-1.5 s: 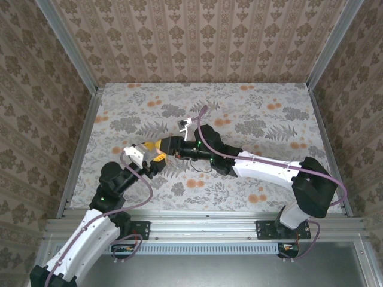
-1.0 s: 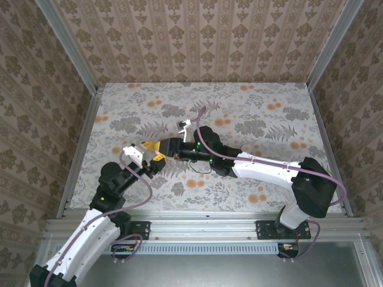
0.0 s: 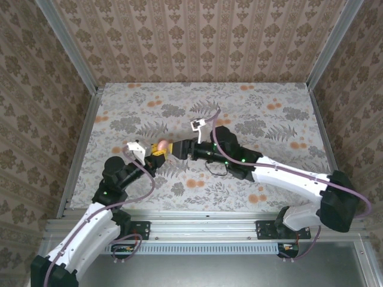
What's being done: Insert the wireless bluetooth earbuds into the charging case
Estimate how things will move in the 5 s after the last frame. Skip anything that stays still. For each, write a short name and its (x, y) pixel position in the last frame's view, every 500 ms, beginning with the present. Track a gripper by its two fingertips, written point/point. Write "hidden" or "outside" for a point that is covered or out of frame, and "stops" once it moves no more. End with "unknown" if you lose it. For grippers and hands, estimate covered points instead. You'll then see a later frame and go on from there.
pink charging case: (162, 145) (162, 145) (162, 144) (162, 144) (165, 147) (168, 148) (177, 151) (184, 155) (180, 160) (176, 162) (174, 161)
robot's left gripper: (163, 147)/(166, 149) (157, 142)/(160, 145) (161, 143)/(163, 146) (163, 145)/(165, 148) (166, 148)/(168, 151) (167, 149)/(169, 153) (165, 146)/(172, 159) (170, 152)/(176, 165) (174, 157)/(178, 170) (175, 160)/(177, 168) (176, 162)/(177, 165)
robot's right gripper: (170, 146)/(179, 144) (190, 138)/(198, 129) (197, 147)/(201, 131) (191, 150)/(190, 135) (174, 153)/(170, 141) (171, 153)/(168, 147) (176, 151)/(176, 149) (189, 156)/(188, 153) (184, 162)/(183, 159) (181, 163)/(180, 160) (179, 163)/(178, 159)

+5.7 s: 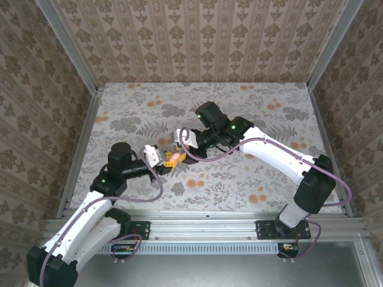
pink charging case: (175, 157) (177, 155) (157, 142) (131, 142) (122, 146) (121, 146) (121, 146) (120, 146) (122, 147) (132, 149) (143, 150)
robot's left gripper: (175, 159)/(176, 162) (176, 158)/(177, 162) (158, 144)/(161, 146) (130, 144)/(133, 144) (124, 150)/(127, 149) (123, 150)/(126, 149) (123, 150)/(126, 149) (122, 150)/(125, 149) (124, 151)/(127, 150) (133, 153)/(135, 152) (144, 153)/(147, 153)
robot's right gripper: (179, 159)/(178, 149) (184, 145)/(184, 135) (183, 141)/(186, 132) (173, 143)/(178, 136) (163, 154)/(169, 148) (167, 160)/(173, 155) (168, 163)/(174, 158) (170, 162)/(173, 159) (170, 160)/(173, 159) (172, 149)/(175, 148) (179, 139)/(181, 138)

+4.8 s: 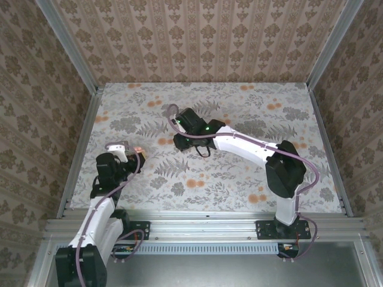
pink charging case: (138, 151) (150, 149) (163, 145) (169, 145) (169, 145) (168, 144) (167, 143) stops
robot's left gripper: (140, 154)/(143, 154) (152, 153)/(155, 153) (164, 149)/(166, 151) (170, 148)/(172, 150) (171, 147)/(172, 150) (170, 146)/(172, 148) (170, 145)/(172, 147) stops
robot's right gripper: (177, 142)/(180, 141) (177, 136)/(180, 135) (174, 133)/(176, 132) (172, 138)/(173, 136) (169, 141)/(170, 139) (168, 140)/(169, 137) (167, 140)/(169, 137) (166, 144)/(168, 139) (165, 146)/(167, 140) (166, 142)/(169, 135) (172, 136)/(175, 131)

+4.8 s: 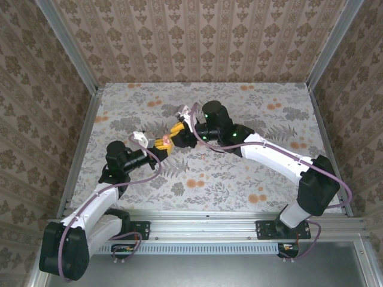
robot's right gripper: (169, 137)/(172, 131) (173, 138)/(175, 133) (170, 141)/(173, 136) (170, 140)/(173, 135) (196, 145)/(202, 144) (201, 155)/(207, 155) (200, 156)/(206, 155) (202, 157)/(206, 157) (203, 156)/(205, 155) (194, 137)/(197, 138) (177, 123)/(179, 123)

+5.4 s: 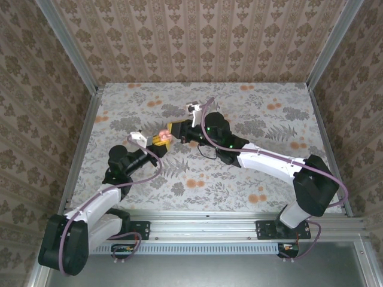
pink charging case: (165, 135) (162, 133) (160, 132) (160, 131) (159, 130) (159, 130) (160, 130) (167, 133) (177, 136) (179, 139) (180, 142)
pink earbud: (164, 136) (161, 134) (160, 133) (159, 133) (158, 132) (158, 132) (159, 132) (166, 135) (175, 138) (177, 141) hidden
pink earbud: (168, 131) (165, 132) (163, 132) (162, 132) (161, 131) (162, 131) (163, 131) (170, 134) (180, 138) (182, 141) hidden
robot's left gripper: (166, 139)/(168, 141) (164, 136)/(167, 138) (163, 135)/(166, 137) (163, 135)/(165, 136) (161, 133)/(163, 135) (161, 134)/(163, 136) (161, 134)/(163, 136) (169, 136)/(171, 139) (178, 139)/(179, 143) (179, 141)/(180, 145) (180, 142)/(181, 146)
robot's right gripper: (169, 125)/(171, 124) (167, 128)/(169, 127) (165, 129)/(166, 128) (164, 128)/(166, 127) (163, 129)/(165, 128) (162, 130)/(165, 128) (163, 127)/(169, 125) (192, 134)/(200, 120) (187, 150)/(188, 133) (184, 153)/(182, 138) (187, 148)/(185, 135)

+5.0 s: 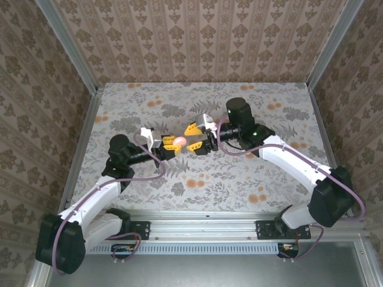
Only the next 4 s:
pink charging case: (180, 142) (190, 146) (199, 150) (209, 154) (216, 156) (222, 158) (226, 160) stops
robot's left gripper: (180, 142)/(181, 146) (180, 143)/(181, 146) (173, 132)/(182, 150) (152, 133)/(170, 142) (142, 138)/(161, 141) (140, 140)/(159, 142) (120, 140)/(141, 137) (106, 151)/(127, 146) (113, 138)/(133, 136)
robot's right gripper: (187, 148)/(185, 135) (182, 144)/(181, 139) (189, 144)/(189, 142) (210, 153)/(211, 151) (219, 158)/(220, 157) (222, 160)/(224, 158) (225, 153)/(231, 148) (247, 140)/(266, 136) (251, 137)/(271, 135)

